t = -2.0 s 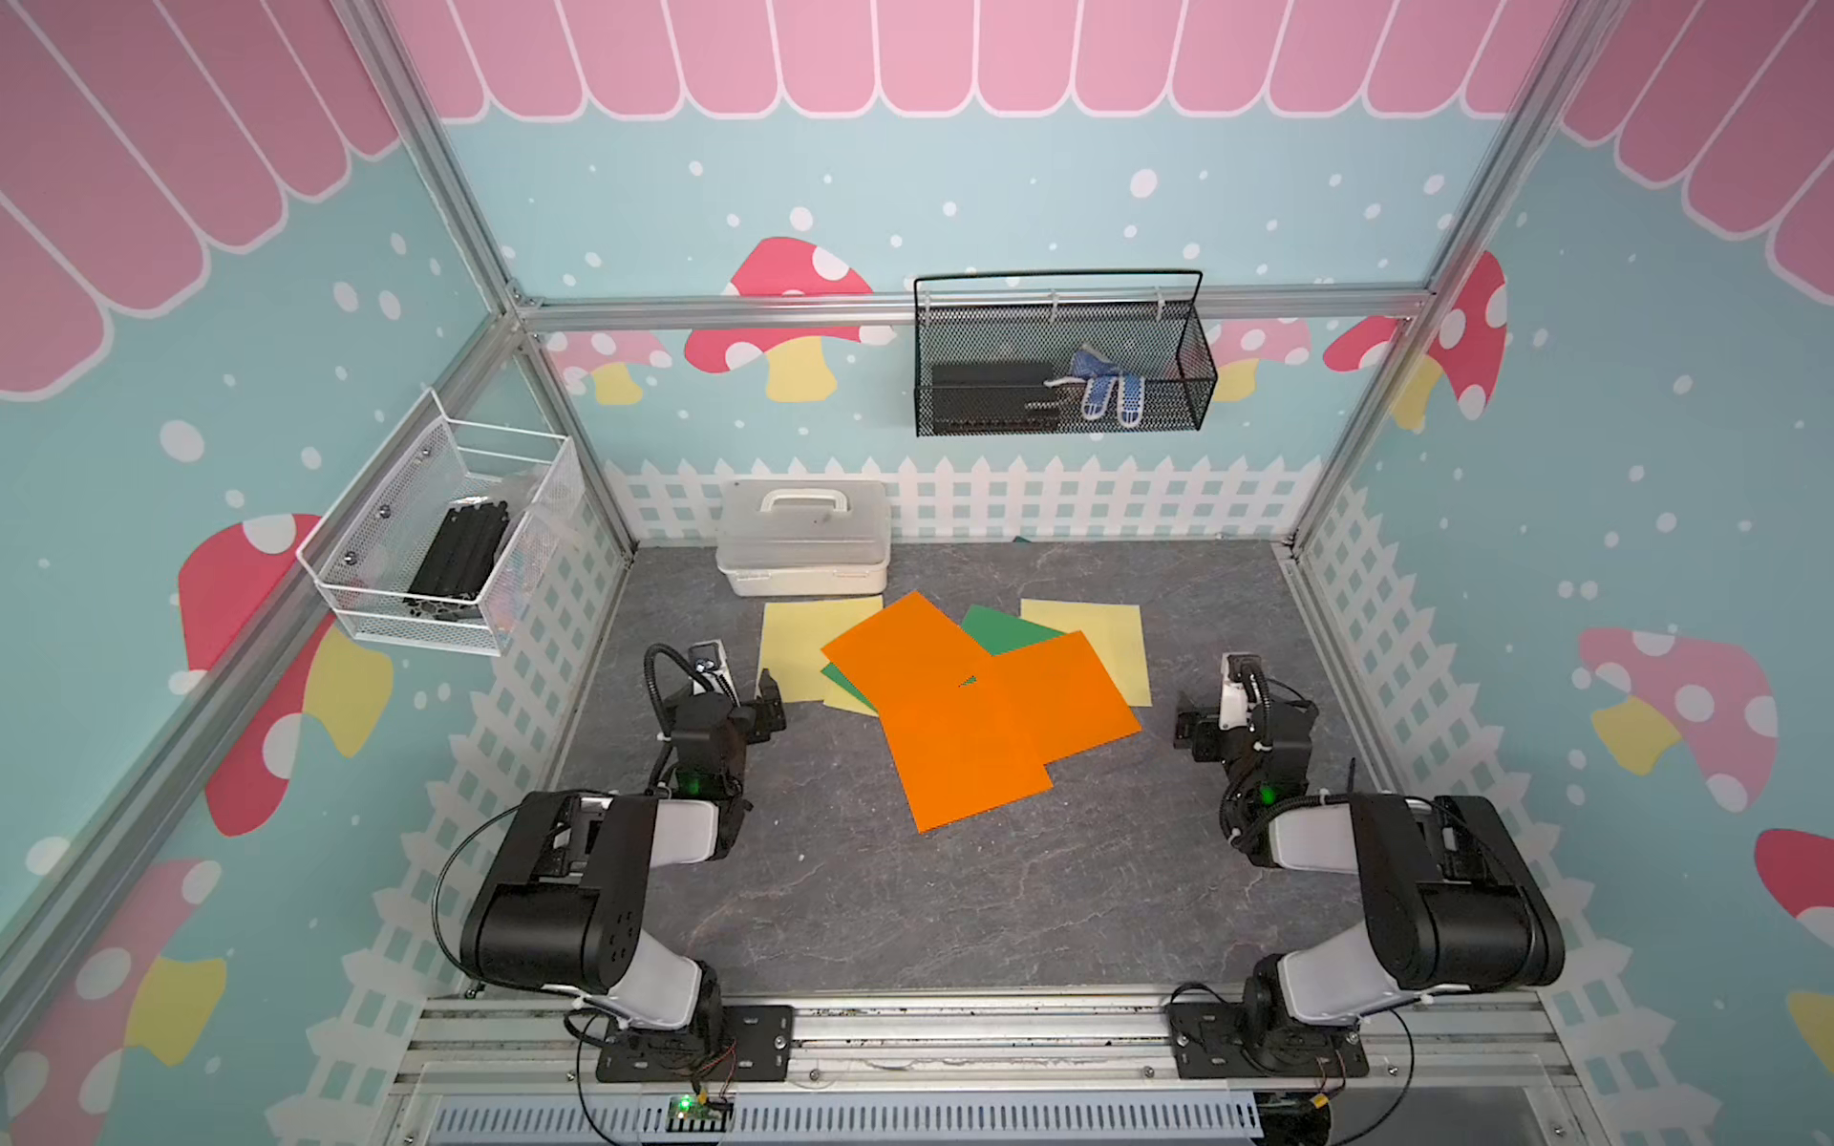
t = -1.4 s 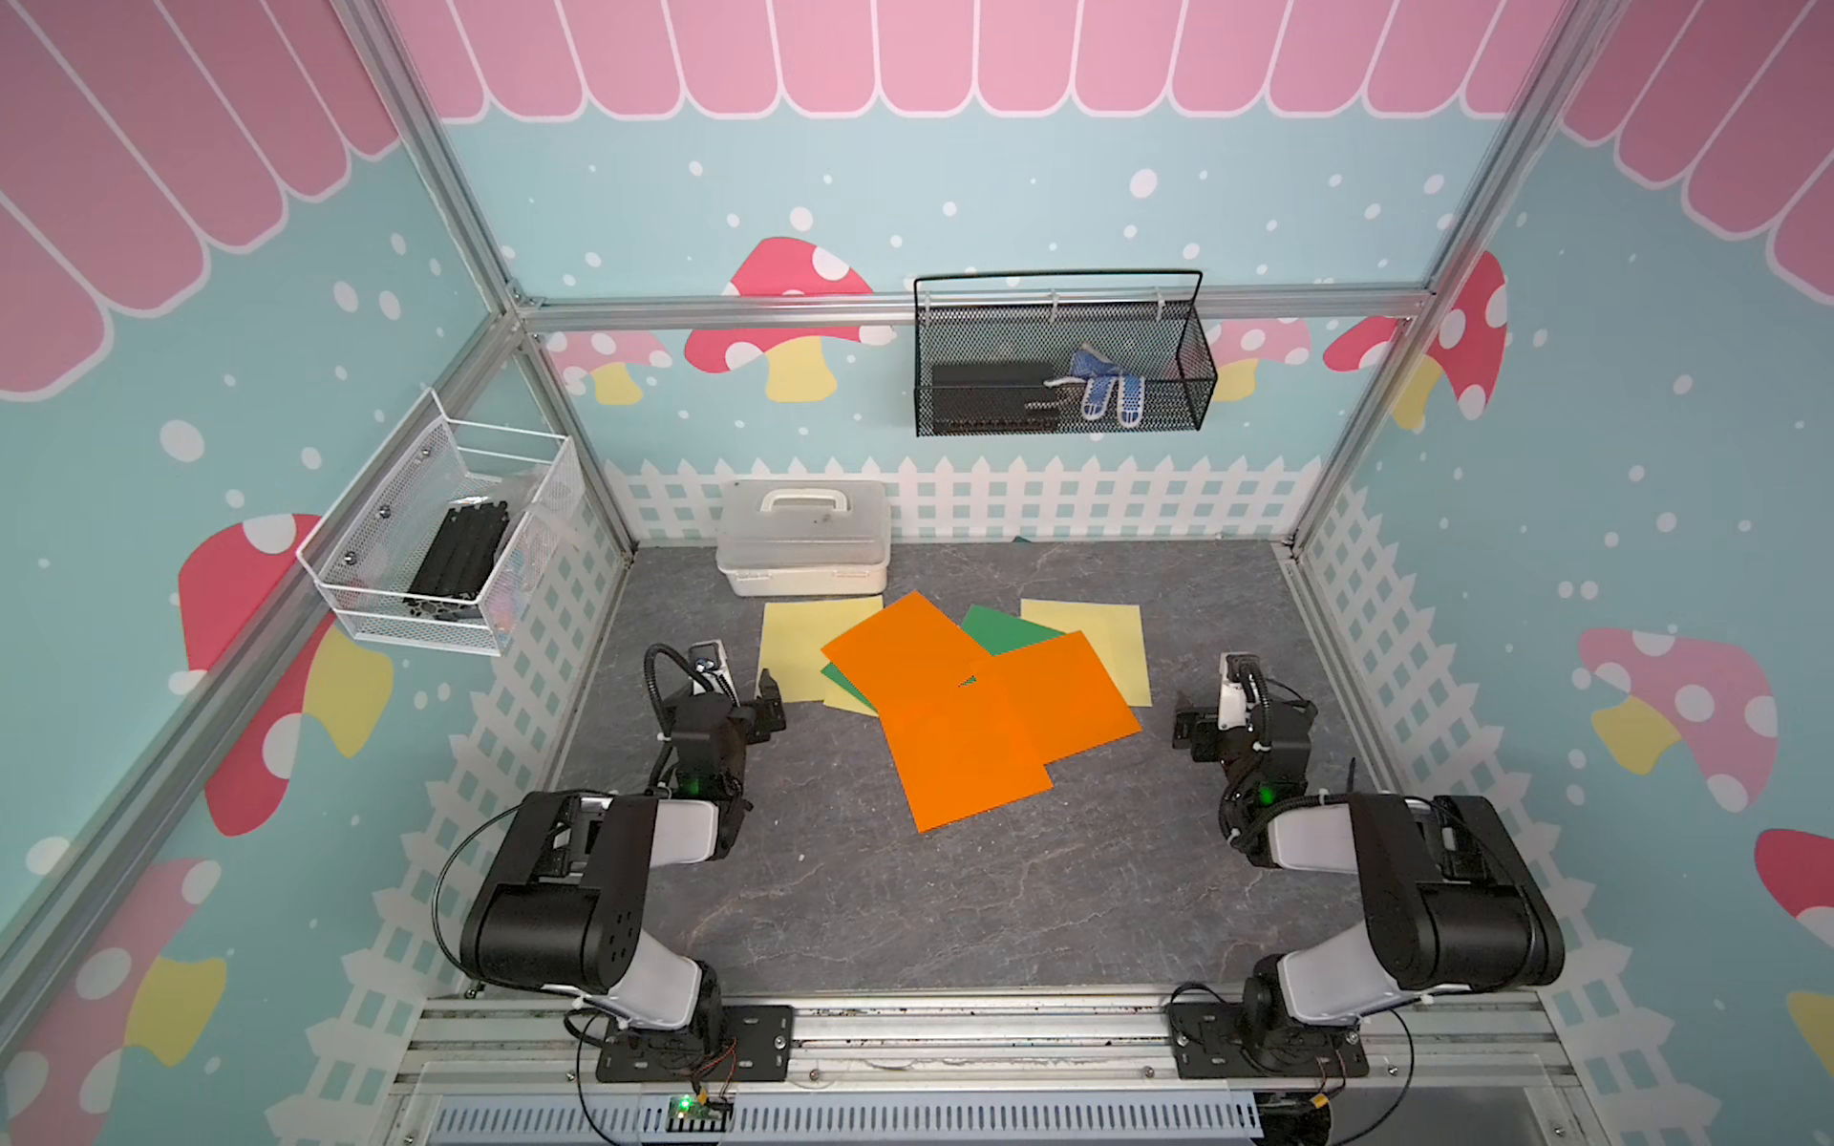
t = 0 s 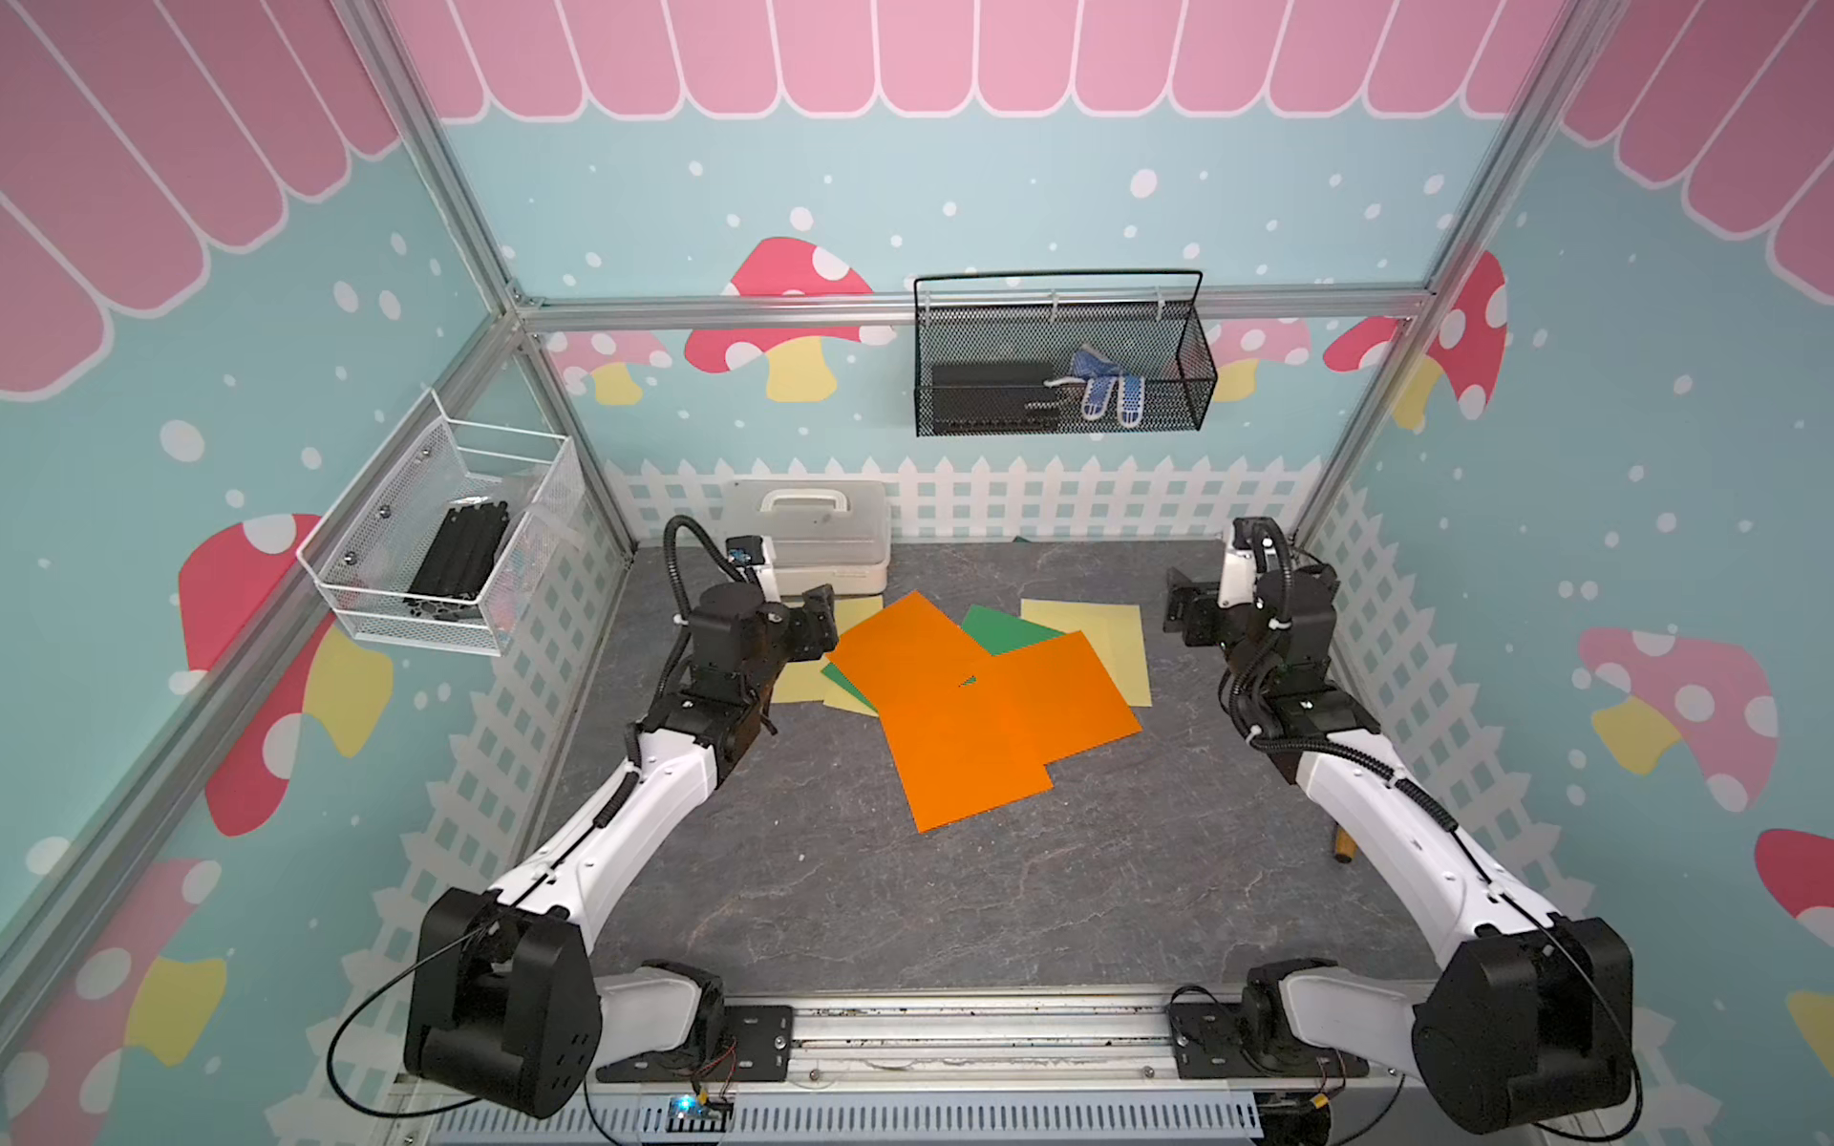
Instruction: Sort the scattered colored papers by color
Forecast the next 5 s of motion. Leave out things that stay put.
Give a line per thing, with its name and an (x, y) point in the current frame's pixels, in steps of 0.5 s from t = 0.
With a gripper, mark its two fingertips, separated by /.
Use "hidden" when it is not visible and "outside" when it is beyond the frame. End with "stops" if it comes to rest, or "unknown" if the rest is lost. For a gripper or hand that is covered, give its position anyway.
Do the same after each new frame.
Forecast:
robot's left gripper: (776, 597)/(832, 591) (853, 641)/(889, 632) (900, 671)/(922, 665) (925, 709)/(955, 704) (926, 754)/(953, 748) (920, 765)/(947, 758) (919, 775)/(946, 770) (920, 784)/(946, 779) (928, 782)/(954, 777) stops
robot's right gripper: (1165, 570)/(1239, 566) (1059, 639)/(1111, 634) (1044, 670)/(1085, 669) (1038, 727)/(1076, 729) (1028, 732)/(1064, 737) (1038, 753)/(1071, 764) (1039, 763)/(1067, 780) (1033, 751)/(1059, 770) (1029, 751)/(1050, 768) (1019, 740)/(1035, 762) (1014, 715)/(1025, 737)

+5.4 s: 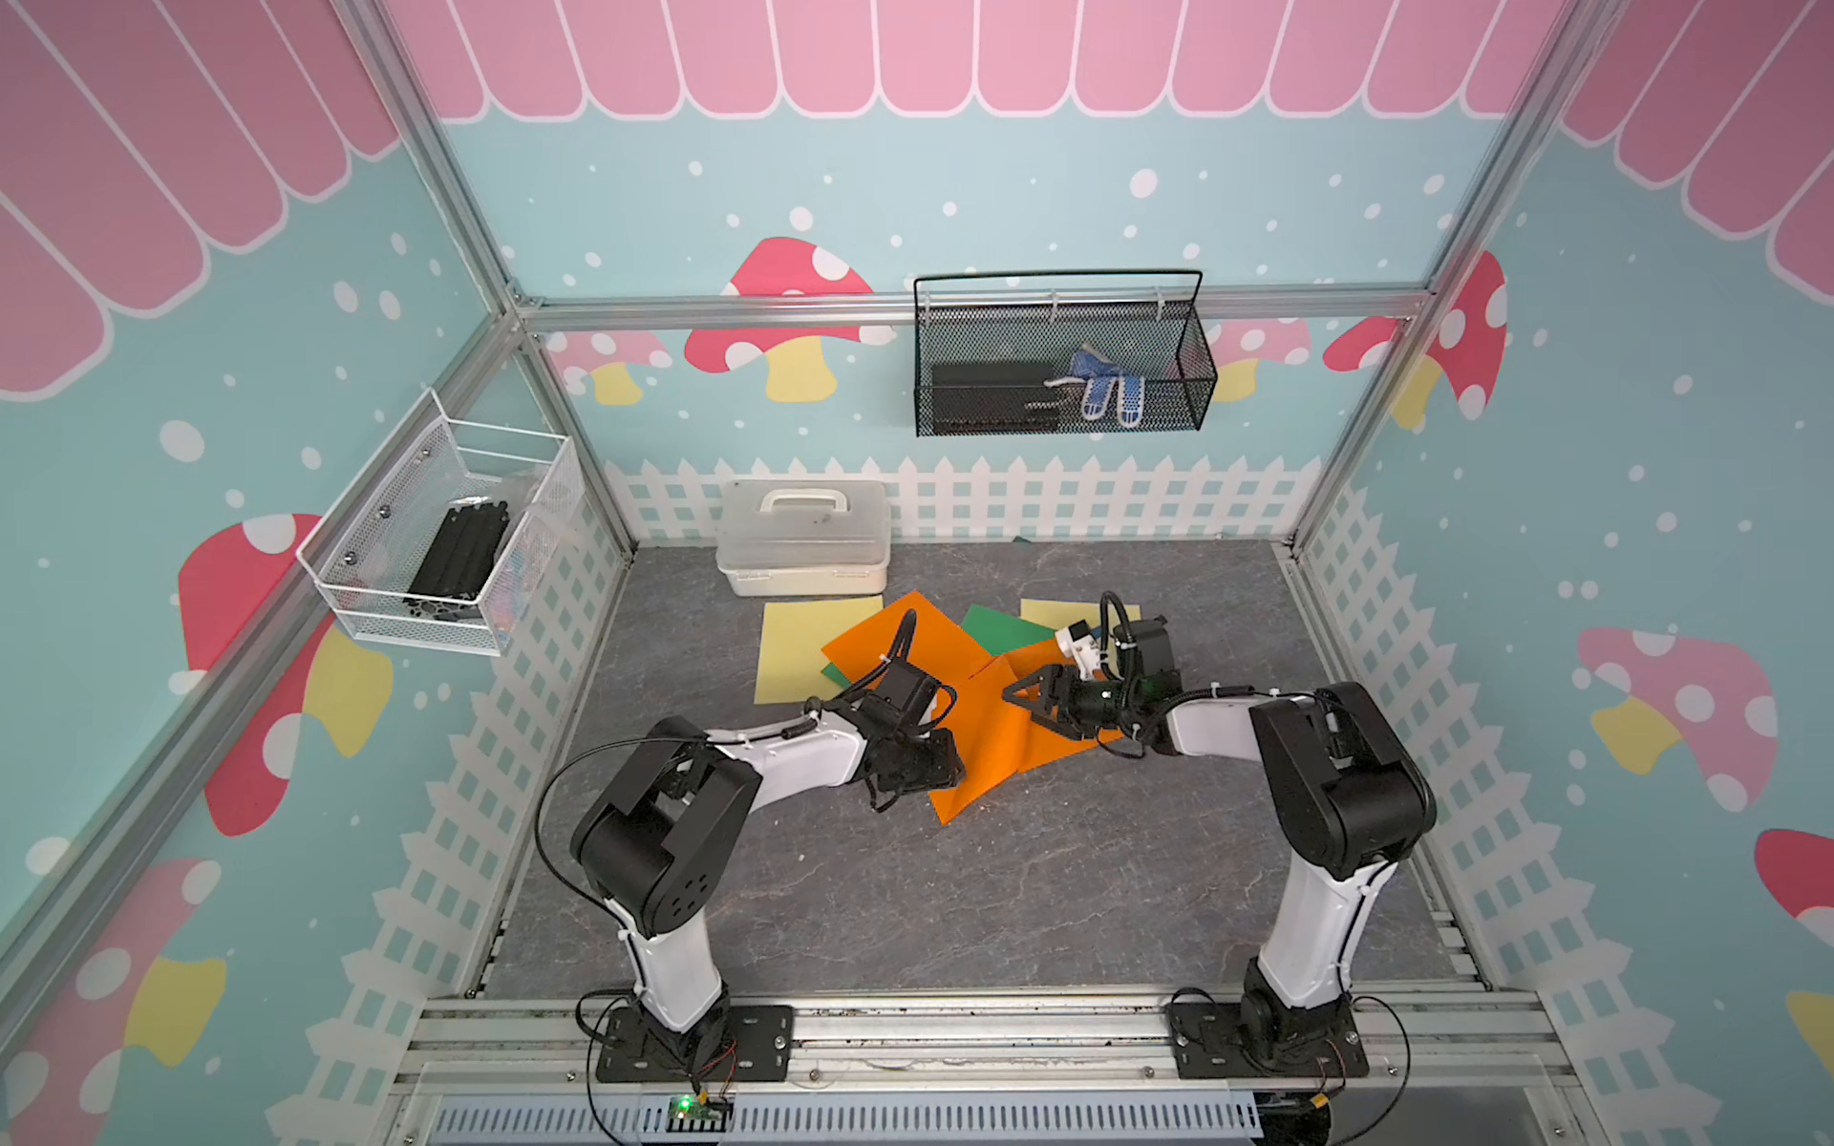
orange paper sheet A: (983, 731) (983, 737) (988, 741) (973, 749) (942, 760) (911, 771) (930, 787) (941, 796) (919, 777) (919, 758) (920, 748)
robot's left gripper: (937, 778)/(963, 774) (938, 778)/(964, 774) (931, 769)/(961, 765) (903, 720)/(938, 717) (821, 706)/(862, 697) (788, 715)/(825, 701) (845, 678)/(859, 679) (857, 666)/(864, 672) (864, 672)/(867, 679) (871, 686)/(874, 691) (874, 701)/(875, 702)
robot's right gripper: (1004, 692)/(1022, 709) (1009, 722)/(1022, 731) (1022, 738)/(1022, 738) (1017, 740)/(1018, 740) (942, 777)/(942, 777) (921, 758)/(921, 758) (956, 779)/(956, 779) (957, 779)/(957, 778) (940, 759)/(940, 759) (933, 738)/(934, 738) (938, 742)/(938, 742)

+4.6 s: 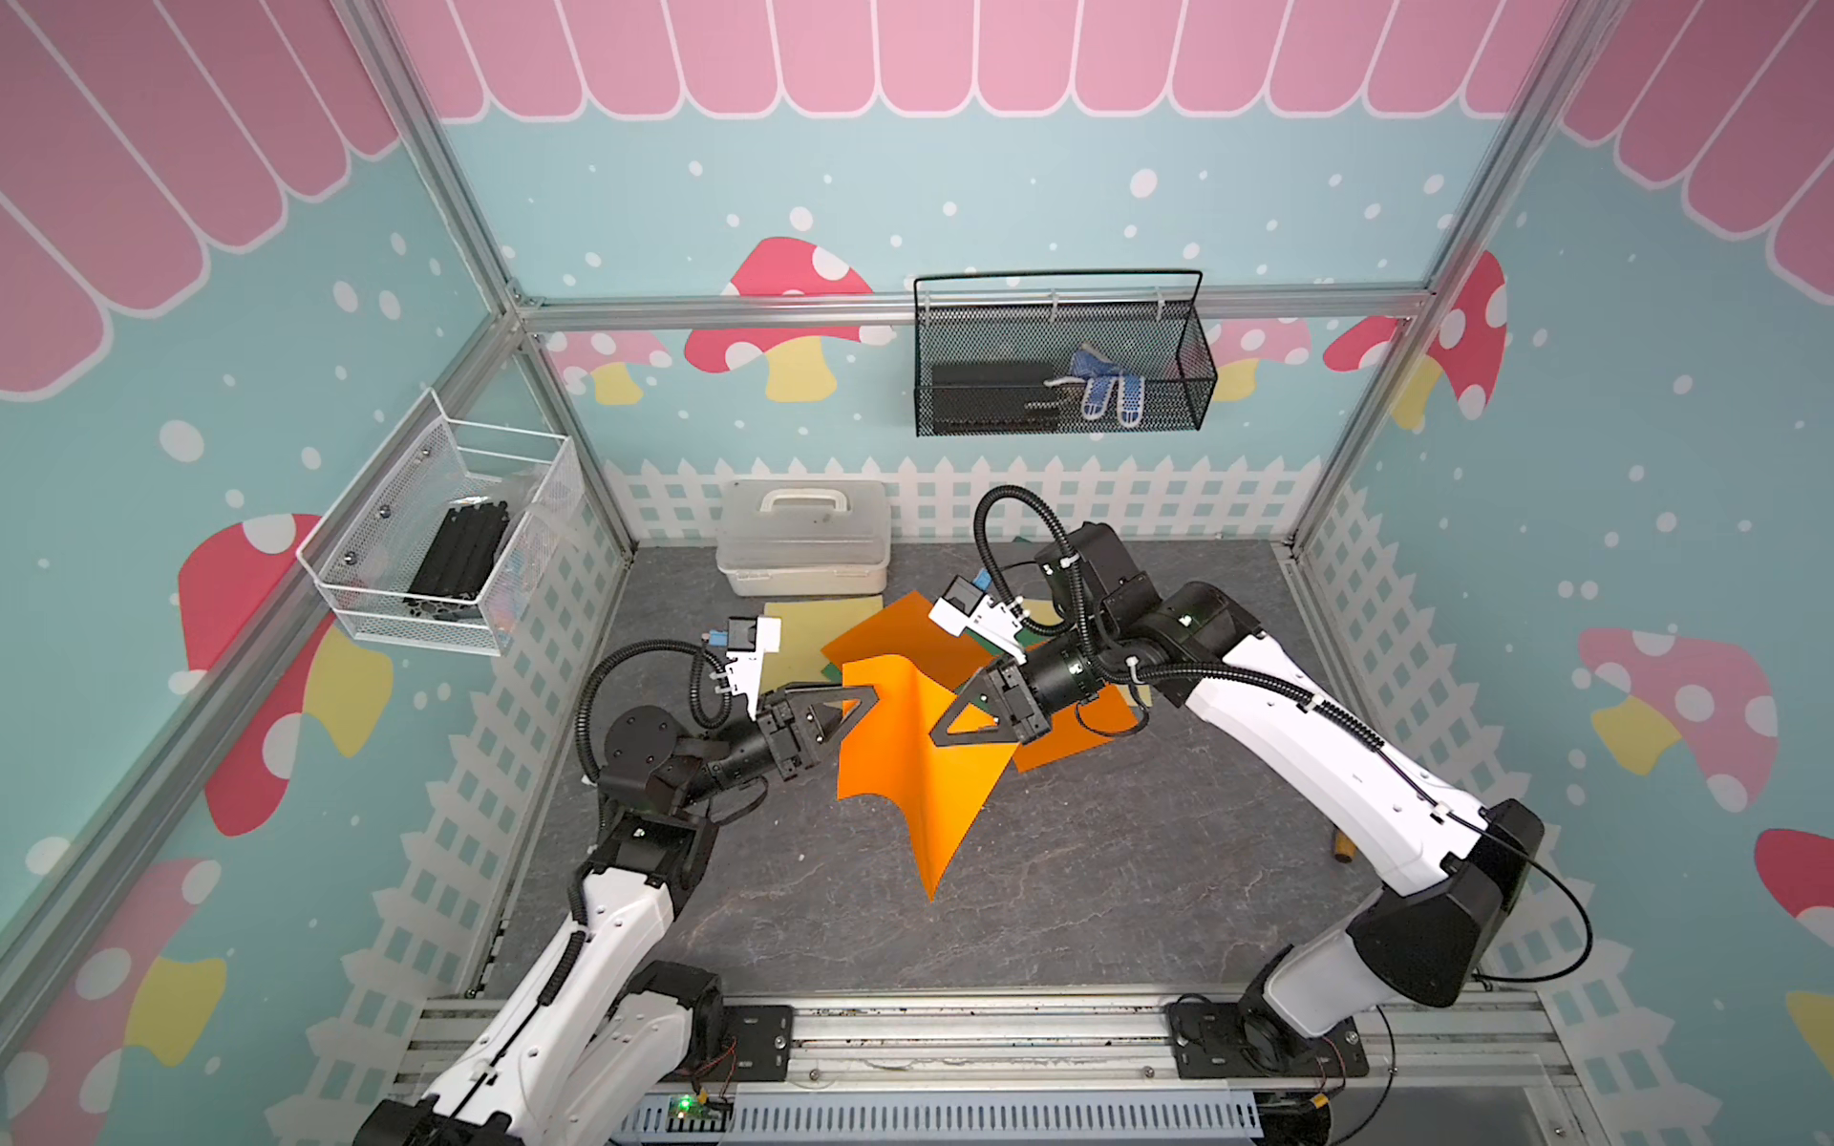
orange paper sheet A: (920, 753) (920, 747) (920, 740) (879, 772) (828, 812) (795, 835) (789, 832) (788, 822) (781, 808) (770, 802) (758, 799)
robot's left gripper: (873, 691)/(876, 696) (874, 701)/(875, 702) (867, 692)/(868, 693) (829, 722)/(830, 721) (783, 749)/(785, 748) (737, 776)/(739, 776) (728, 780)/(730, 780) (724, 779)/(725, 778) (721, 760)/(723, 760) (710, 756)/(719, 754) (693, 751)/(711, 748)
robot's right gripper: (934, 738)/(934, 737) (937, 744)/(939, 741) (948, 728)/(978, 704) (1023, 693)/(1071, 676) (1037, 694)/(1085, 681) (1032, 697)/(1077, 686) (1025, 701)/(1068, 691) stops

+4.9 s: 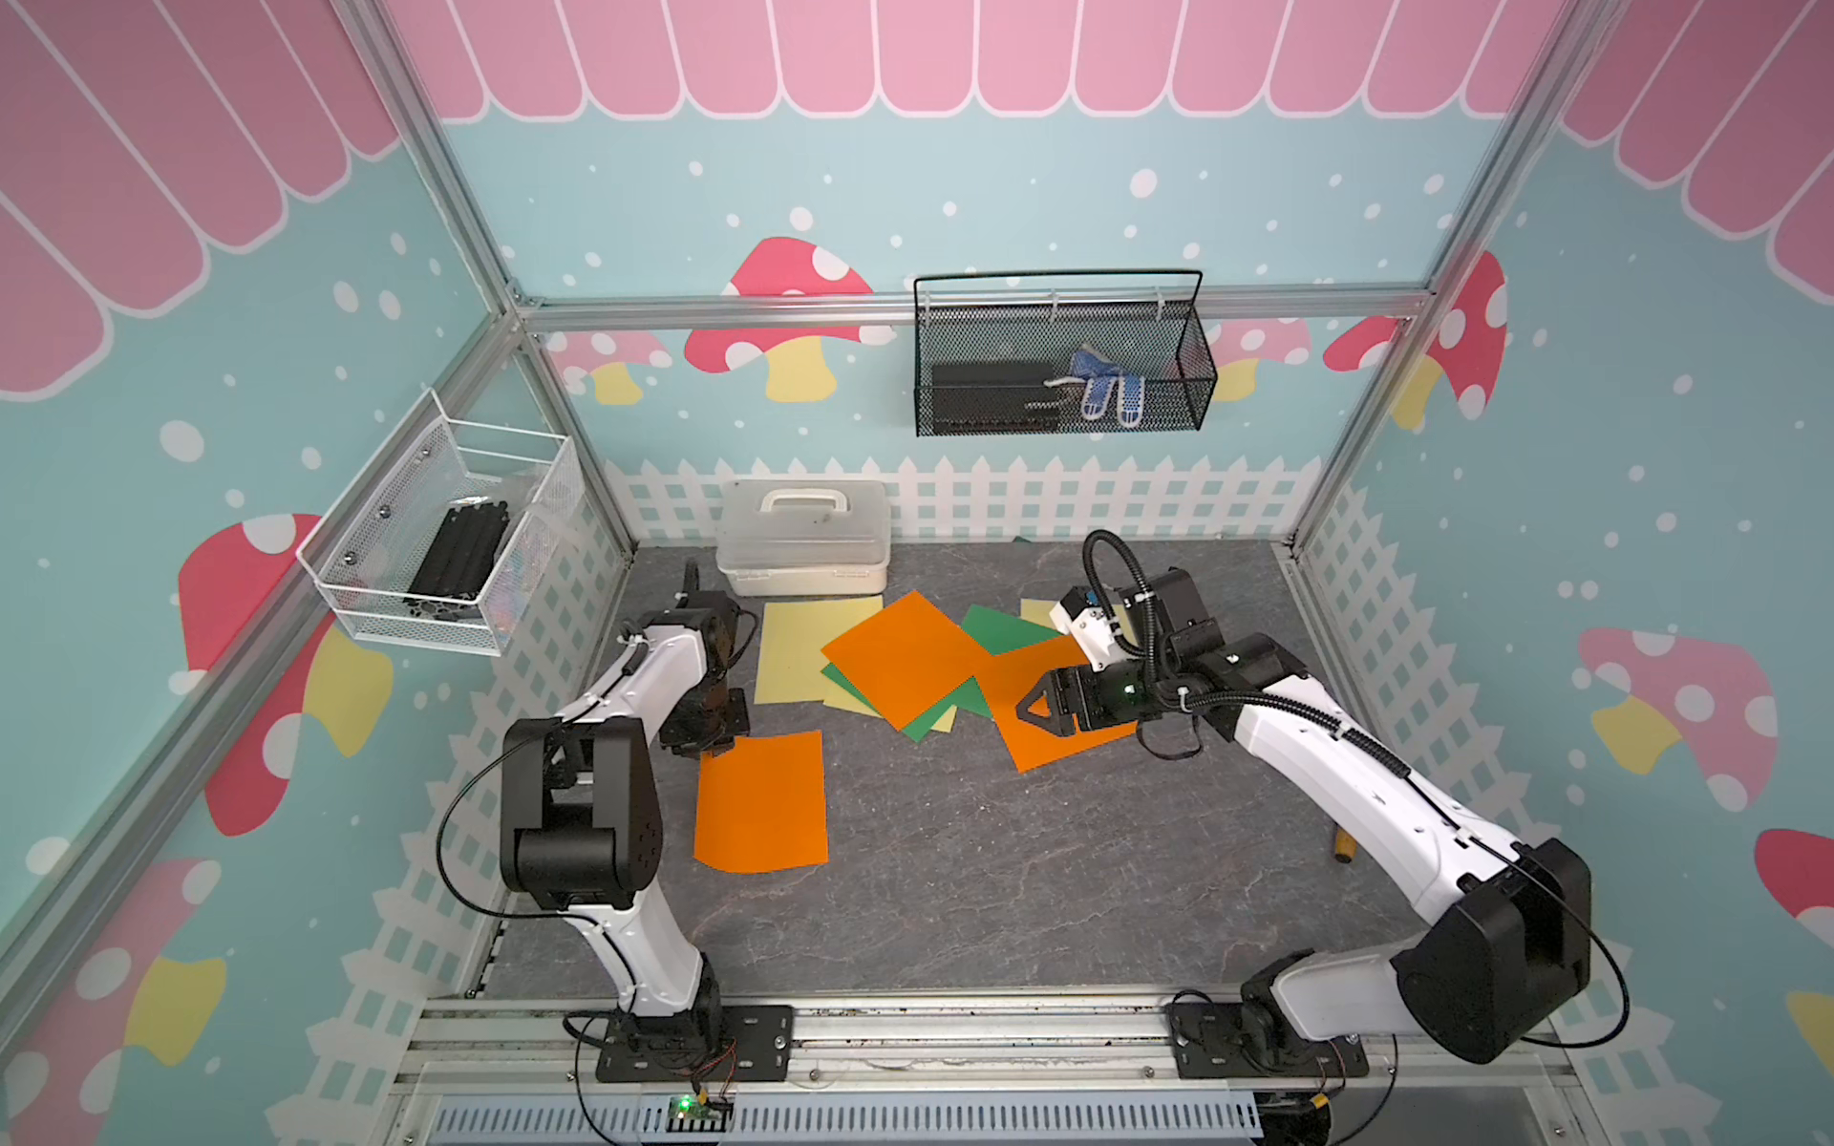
robot's left gripper: (697, 754)/(713, 752) (688, 746)/(711, 744) (775, 684)/(799, 681) (936, 655)/(954, 651) (1002, 679)/(1018, 674) (1018, 711)/(1033, 706) (1021, 711)/(1035, 706) (1017, 713)/(1032, 709) (1010, 721)/(1026, 718) (1003, 733)/(1017, 733) (1002, 736)/(1016, 736)
robot's right gripper: (1020, 711)/(1061, 703) (1019, 714)/(1061, 706) (1012, 712)/(1055, 707) (1051, 653)/(1094, 666) (1091, 672)/(1125, 692) (1095, 673)/(1126, 693) (1098, 689)/(1125, 706) (1099, 697)/(1125, 714) (1101, 709)/(1129, 727) (1098, 733)/(1125, 753) (1088, 725)/(1110, 743)

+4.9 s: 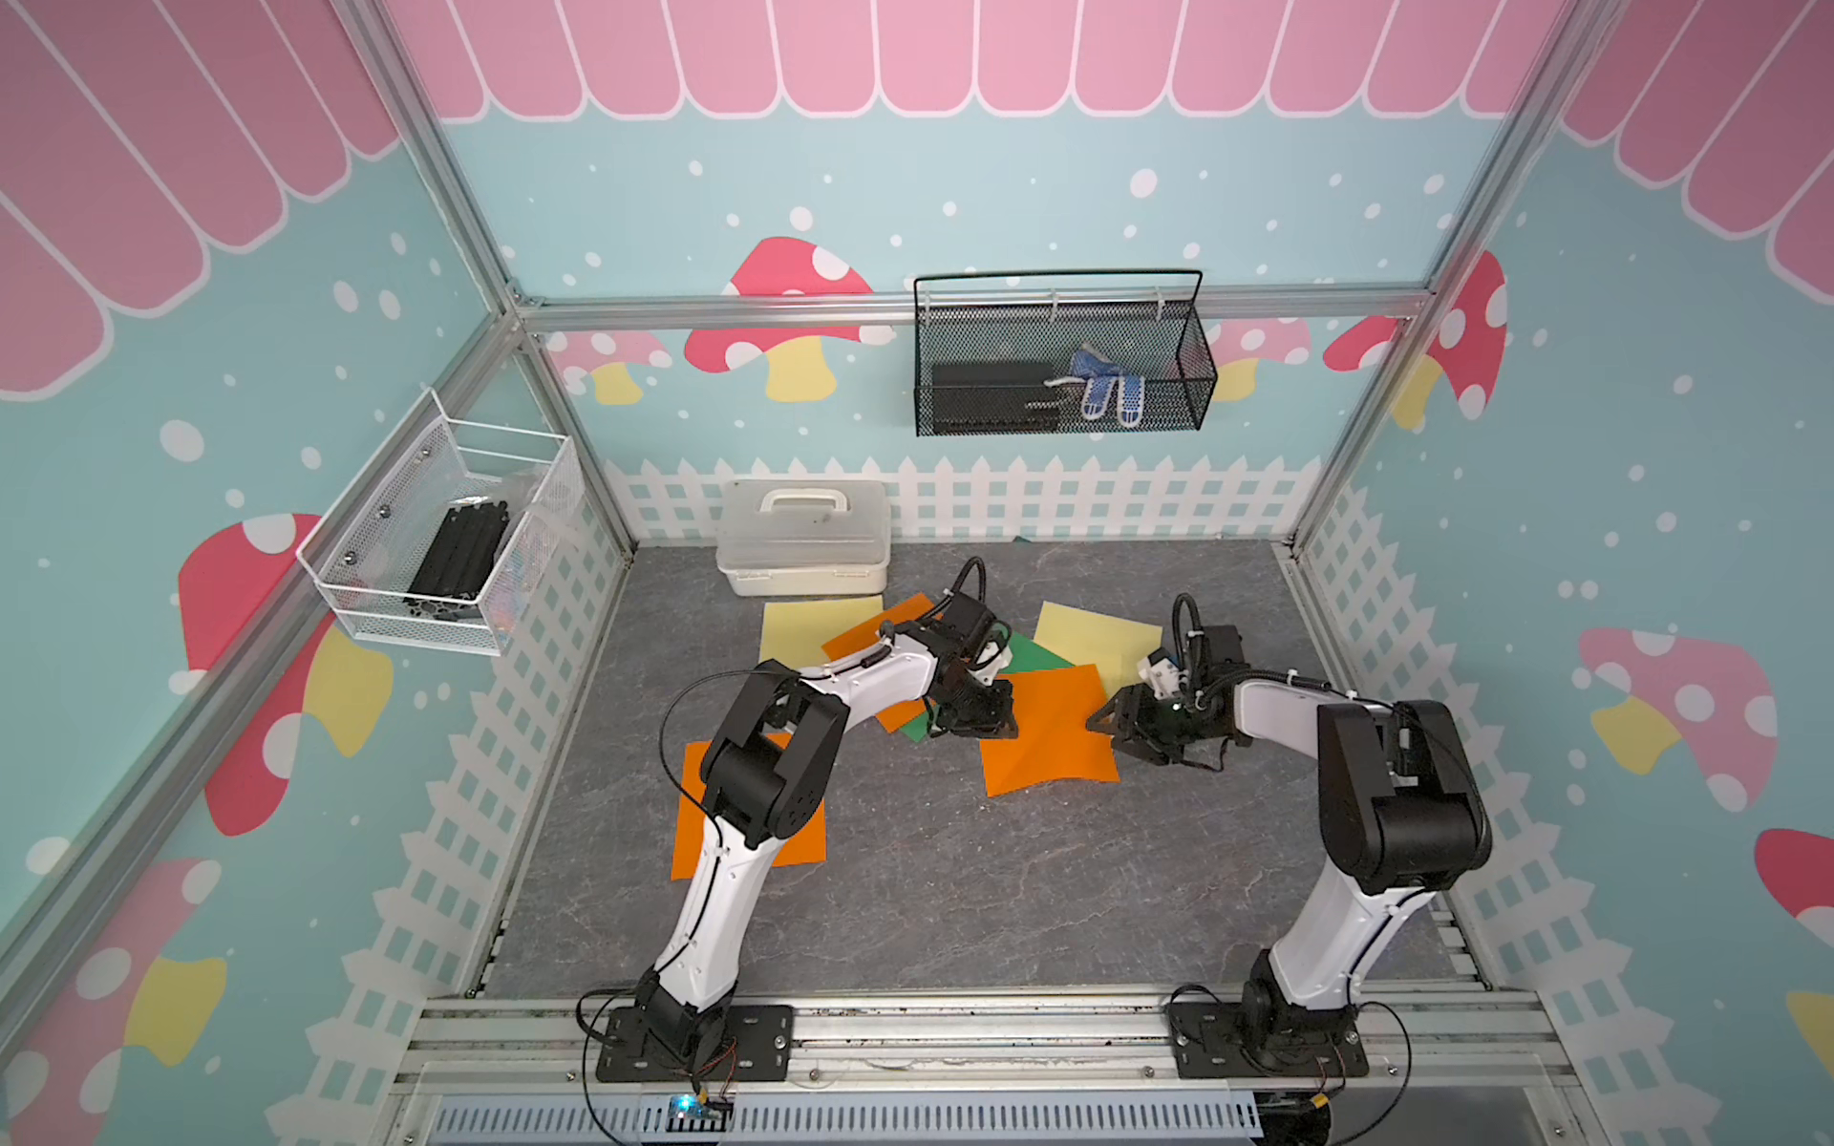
orange paper sheet B: (1043, 725) (1038, 720) (1035, 716) (1035, 714) (1035, 713) (1035, 720) (1036, 723) (1039, 727) (1042, 724) (1042, 695) (1040, 654)
robot's left gripper: (1002, 736)/(1016, 736) (1002, 736)/(1016, 736) (1002, 736)/(1016, 736) (1002, 736)/(1015, 736) (1002, 736)/(1015, 736) (1002, 736)/(1015, 736) (1002, 736)/(1015, 736) (1002, 736)/(1013, 736) (967, 702)/(985, 700) (964, 697)/(975, 686) (960, 641)/(965, 630)
robot's right gripper: (1088, 725)/(1110, 744) (1068, 722)/(1088, 741) (1060, 711)/(1081, 728) (1065, 716)/(1087, 731) (1059, 699)/(1077, 712) (1054, 709)/(1072, 722) (1055, 724)/(1075, 739) (1065, 741)/(1076, 749) (1073, 748)/(1073, 748) (1065, 674)/(1065, 675) (1052, 658)/(1053, 659)

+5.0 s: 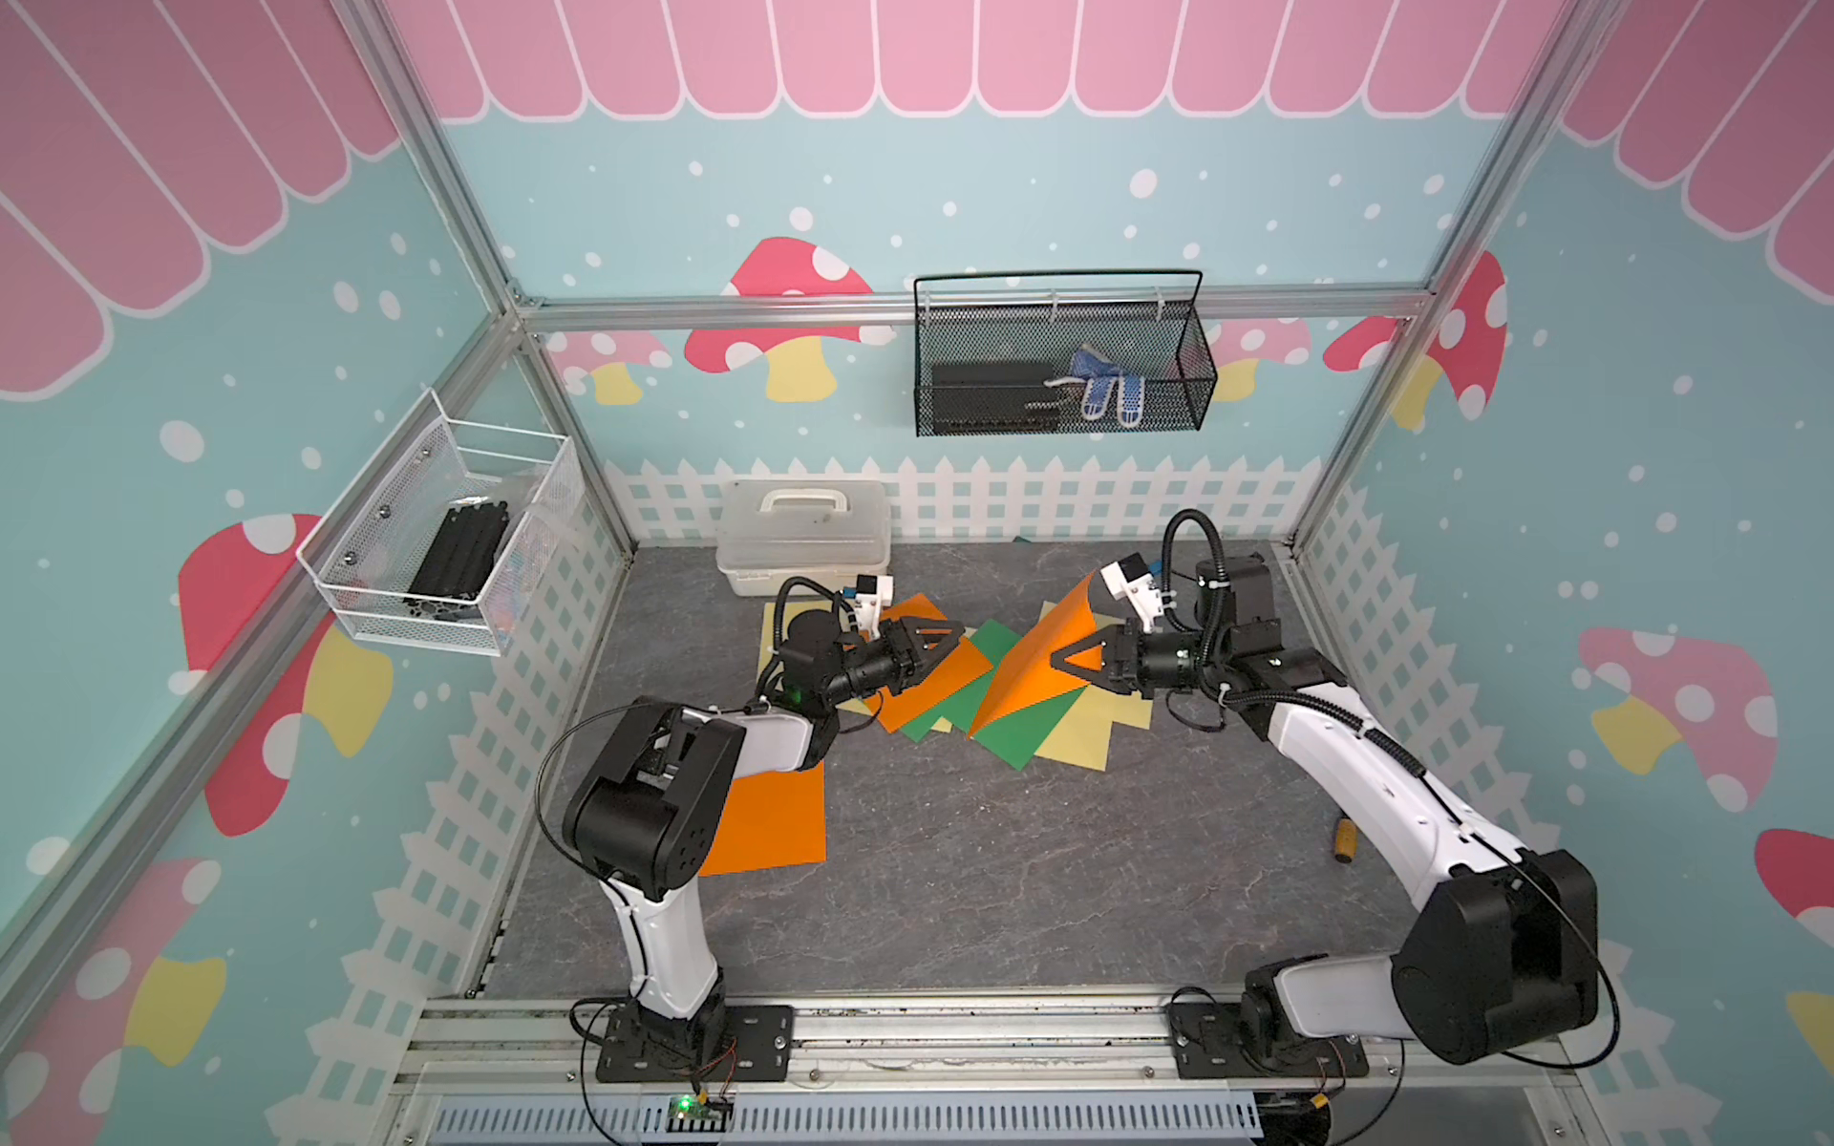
orange paper sheet B: (1040, 653) (1046, 636) (1032, 627) (1027, 602) (1026, 593) (1026, 602) (1030, 611) (1029, 622) (1026, 629) (1025, 620) (1023, 612)
robot's left gripper: (959, 639)/(963, 629) (972, 664)/(972, 650) (981, 646)/(979, 631) (984, 625)/(979, 606) (983, 615)/(978, 596) (984, 608)/(978, 589) (978, 603)/(971, 584) (973, 608)/(966, 589) (971, 607)/(964, 590) (975, 613)/(969, 598) (988, 625)/(983, 611)
robot's right gripper: (1053, 658)/(1053, 658) (1053, 629)/(1053, 629) (1041, 620)/(1042, 620) (1039, 603)/(1039, 603) (1037, 614)/(1037, 614) (1045, 646)/(1045, 646) (1059, 648)/(1059, 649) (1067, 659)/(1068, 659) (1067, 665)/(1067, 665) (1063, 650)/(1063, 650) (1058, 639)/(1059, 639)

